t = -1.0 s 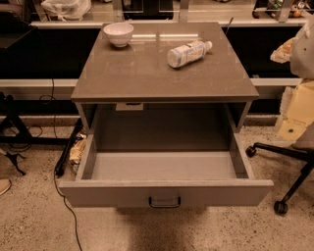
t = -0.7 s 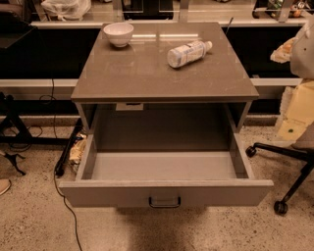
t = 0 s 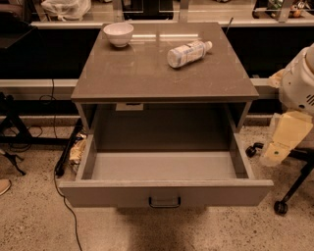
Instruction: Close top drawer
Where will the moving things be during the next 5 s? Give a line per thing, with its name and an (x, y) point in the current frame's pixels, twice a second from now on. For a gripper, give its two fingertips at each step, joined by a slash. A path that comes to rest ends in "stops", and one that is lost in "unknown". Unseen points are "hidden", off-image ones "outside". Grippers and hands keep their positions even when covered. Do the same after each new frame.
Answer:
gray top drawer with black handle: (165, 152) (165, 152) (165, 152) (165, 152) (165, 152) (164, 147) (164, 142) (164, 137) (163, 128) (163, 116) (162, 111)
robot gripper with yellow fingers: (267, 163)/(269, 81) (255, 178)/(261, 118) (237, 188)/(241, 175) (226, 192)/(228, 187) (214, 207)/(213, 202) (211, 199)/(209, 194) (207, 191)/(206, 186) (203, 181)/(202, 176) (199, 167)/(197, 162) (196, 155)/(194, 150) (186, 137)/(184, 133)

